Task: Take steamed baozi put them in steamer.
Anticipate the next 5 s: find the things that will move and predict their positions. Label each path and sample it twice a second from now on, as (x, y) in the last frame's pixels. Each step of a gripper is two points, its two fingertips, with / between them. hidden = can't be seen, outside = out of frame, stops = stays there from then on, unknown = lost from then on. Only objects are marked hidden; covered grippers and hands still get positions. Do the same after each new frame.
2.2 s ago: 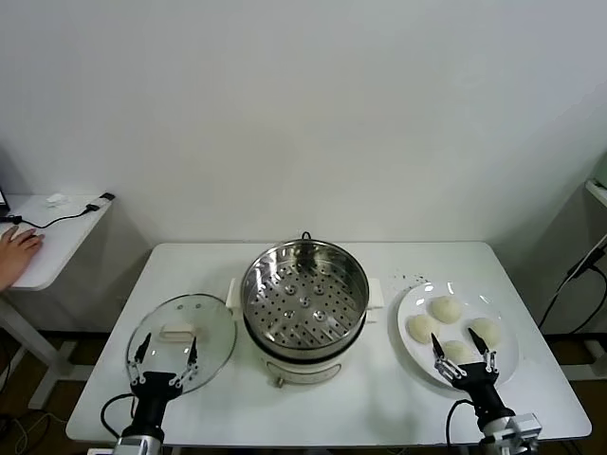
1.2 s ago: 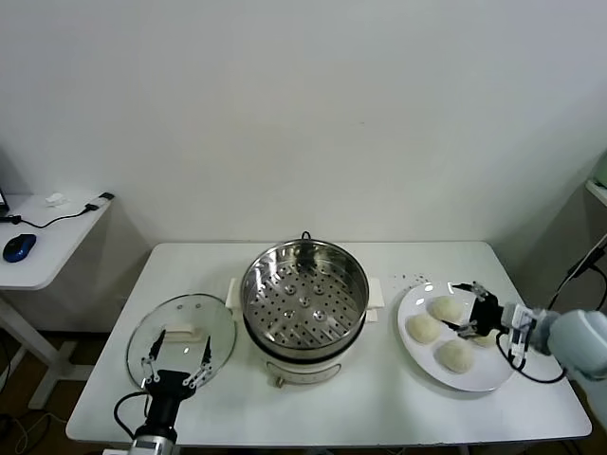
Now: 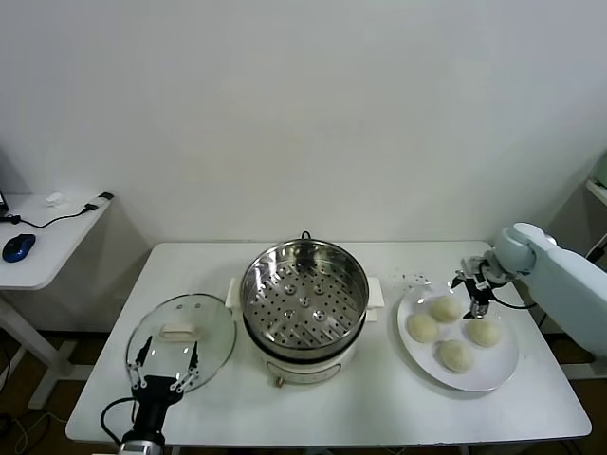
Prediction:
white baozi: (446, 309) (445, 308) (443, 304) (430, 282) (376, 225) (346, 233) (322, 258) (303, 278) stops
robot's left gripper: (149, 337)/(194, 342) (148, 341)/(192, 346) (148, 340)/(192, 345) (148, 342)/(192, 347) (148, 345)/(192, 350) (147, 348)/(191, 352) (143, 350)/(187, 354) stops
robot's right gripper: (452, 291)/(462, 322) (446, 295)/(456, 324) (445, 297)/(452, 319) (423, 260)/(438, 281) (356, 207)/(381, 220) (302, 245)/(330, 247) (294, 276)/(320, 276) (291, 279)/(326, 280) (310, 244)/(347, 253) (380, 223)/(397, 257) (431, 269)/(437, 302)

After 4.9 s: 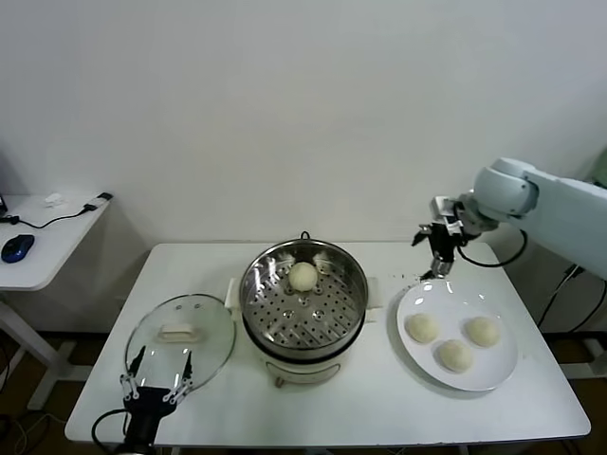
white baozi: (423, 328) (423, 328) (423, 328) (423, 327) (422, 318) (414, 272) (364, 223) (301, 246) (274, 286) (272, 300) (272, 300)
robot's right gripper: (425, 259)/(431, 292) (434, 299)/(441, 331) (423, 316)/(431, 347) (423, 322)/(428, 343) (425, 314)/(430, 334) (417, 258)/(421, 278) (359, 212)/(361, 233) (297, 248)/(298, 268) (277, 285)/(278, 306) (276, 288)/(278, 318) (297, 262)/(303, 296)

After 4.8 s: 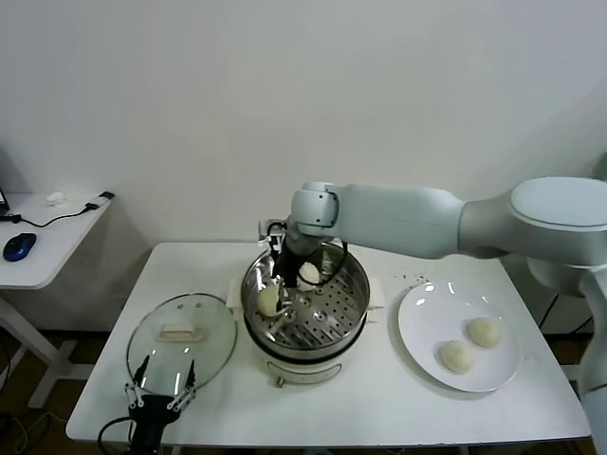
white baozi: (456, 355) (456, 355) (456, 355) (456, 355) (456, 355) (455, 354) (450, 334) (443, 302) (402, 299) (352, 304) (312, 312)
robot's left gripper: (147, 356)/(191, 360) (145, 355)/(189, 360) (143, 359)/(188, 363) (142, 360)/(187, 364) (140, 365)/(185, 368) (140, 366)/(184, 369) (141, 367)/(185, 371) (144, 367)/(188, 371) stops
robot's right gripper: (281, 276)/(285, 309) (339, 251)/(348, 286) (419, 284)/(431, 322) (458, 327)/(472, 365) (460, 335)/(473, 371) (453, 342)/(463, 371) (453, 345)/(461, 365) (443, 302)/(455, 321) (387, 234)/(409, 246) (321, 264)/(345, 268) (302, 316)/(327, 316)

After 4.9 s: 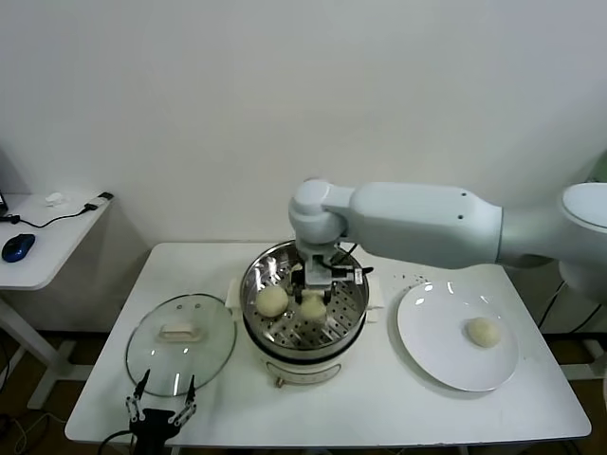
white baozi: (313, 307) (309, 332) stops
white baozi: (484, 332) (484, 332) (484, 332) (484, 332) (484, 332) (484, 332) (484, 332) (482, 330) (477, 319) (471, 309) (404, 253)
robot's left gripper: (147, 370)/(191, 375) (148, 370)/(191, 375) (149, 370)/(193, 375) (153, 369)/(196, 374) (153, 364)/(196, 369) (153, 363)/(197, 368) (151, 367)/(194, 372) (151, 368)/(193, 373) (150, 370)/(192, 375) (153, 368)/(196, 373) (165, 365)/(206, 371)
robot's right gripper: (304, 309)/(329, 309) (301, 334)/(329, 333) (297, 321)/(337, 320) (320, 248)/(355, 269) (420, 241)/(434, 277) (489, 289)/(501, 324) (487, 312)/(497, 345) (484, 320)/(493, 351) (487, 324)/(493, 345) (473, 303)/(477, 323) (406, 236)/(408, 256)

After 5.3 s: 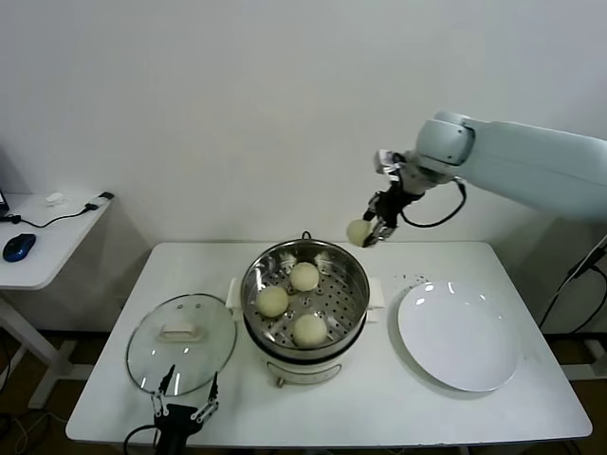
white baozi: (360, 233) (334, 263) (335, 291) (338, 297) stops
robot's left gripper: (172, 365)/(213, 372) (174, 367)/(215, 374) (171, 365)/(213, 372) (172, 364)/(213, 371) (172, 363)/(213, 370) (165, 359)/(207, 366) (154, 354)/(197, 360) (143, 331)/(183, 347) (169, 320)/(179, 345) (172, 311)/(175, 334) (173, 301)/(175, 322)
robot's right gripper: (366, 229)/(368, 250) (341, 257)/(345, 278) (340, 285)/(345, 306) (341, 282)/(349, 312) (341, 265)/(350, 298) (337, 237)/(339, 274) (346, 207)/(331, 243) (388, 220)/(361, 245) (449, 252)/(417, 266) (473, 263)/(440, 273) (486, 272)/(451, 281)

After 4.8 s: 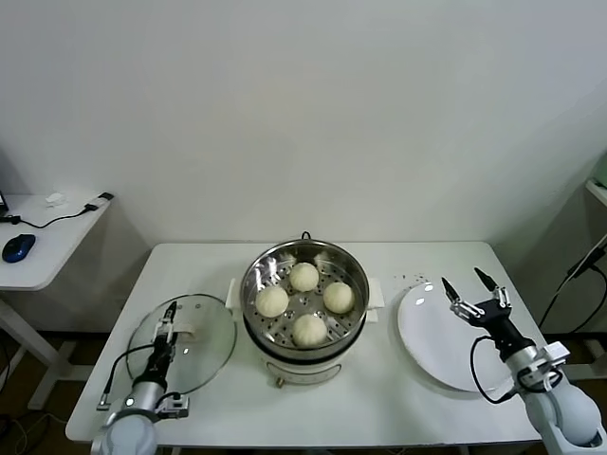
glass lid with white handle: (181, 344) (179, 343) (171, 341) (144, 335) (122, 305) (193, 295) (263, 284) (300, 289) (306, 294) stops
robot's left gripper: (172, 303)/(174, 325) (177, 305)/(179, 319) (172, 310)/(173, 312) (145, 301)/(146, 303) (112, 272)/(114, 274) (190, 254)/(191, 257) (256, 247)/(257, 250) (296, 250)/(297, 253) (303, 255)/(303, 257) (302, 258)/(303, 260) (304, 257)/(304, 264)
robot's right gripper: (481, 269)/(447, 278) (491, 276)/(456, 284) (500, 277)/(465, 284) (509, 276)/(473, 283) (505, 275)/(470, 283) (496, 276)/(462, 285) (496, 278)/(461, 286) (502, 281)/(467, 289) (507, 283)/(471, 291) stops

